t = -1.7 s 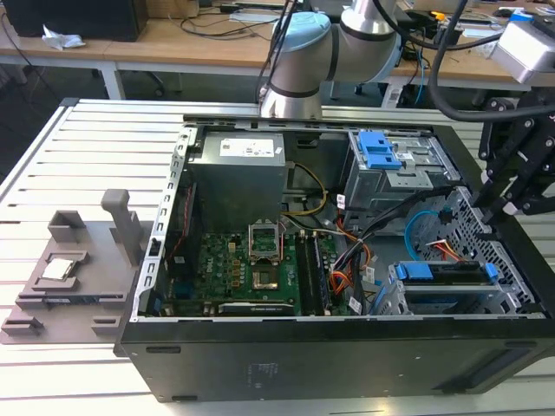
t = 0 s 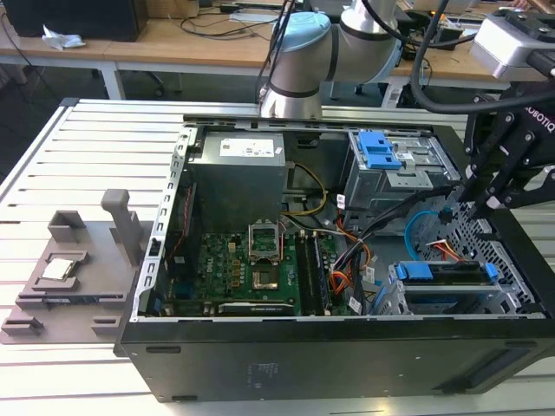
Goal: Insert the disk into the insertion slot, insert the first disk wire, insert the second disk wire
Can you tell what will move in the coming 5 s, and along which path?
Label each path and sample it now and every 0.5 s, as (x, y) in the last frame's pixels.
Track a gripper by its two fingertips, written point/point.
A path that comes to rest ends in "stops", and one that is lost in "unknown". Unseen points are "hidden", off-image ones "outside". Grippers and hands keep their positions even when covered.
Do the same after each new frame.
gripper: (465, 198)/(475, 213) (458, 196)/(468, 211) (449, 196)/(459, 210) (438, 202)/(448, 216) (437, 205)/(447, 218) (442, 211)/(442, 212) (442, 211)/(442, 212) (440, 209)/(444, 215) (438, 207)/(446, 217) (435, 208)/(446, 222) (437, 211)/(444, 220)

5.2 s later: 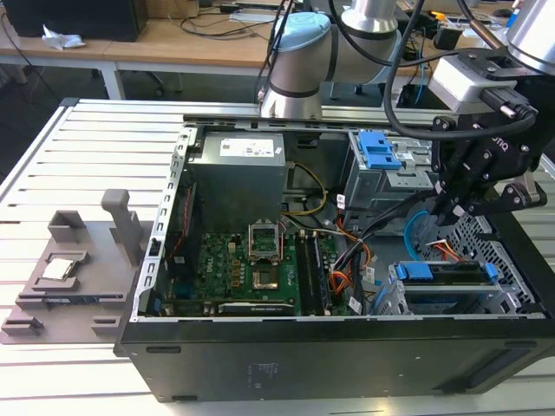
blue SATA cable: (420, 224) (420, 226) (421, 229) (422, 236) (422, 235) (423, 236) (423, 237) (424, 237) stops
gripper: (438, 212)/(443, 219) (438, 212)/(443, 219) (443, 223)/(449, 230) (447, 235)/(453, 243) (447, 236)/(452, 243) (448, 237)/(451, 242) (448, 241)/(451, 246) (446, 244)/(448, 248) (447, 245)/(450, 250) (451, 249)/(453, 254) (450, 254)/(452, 258)

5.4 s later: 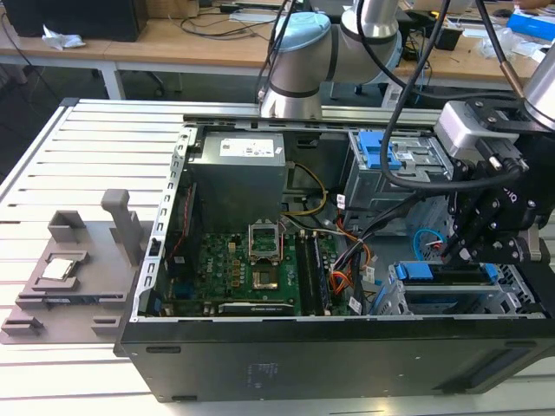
gripper: (450, 255)/(452, 260) (449, 257)/(451, 262) (448, 258)/(451, 263) (448, 257)/(450, 262) (448, 257)/(450, 262) (448, 261)/(450, 266) (447, 262)/(450, 266) (447, 258)/(451, 268) (457, 243)/(462, 254) (469, 232)/(470, 233) (473, 227)/(473, 228)

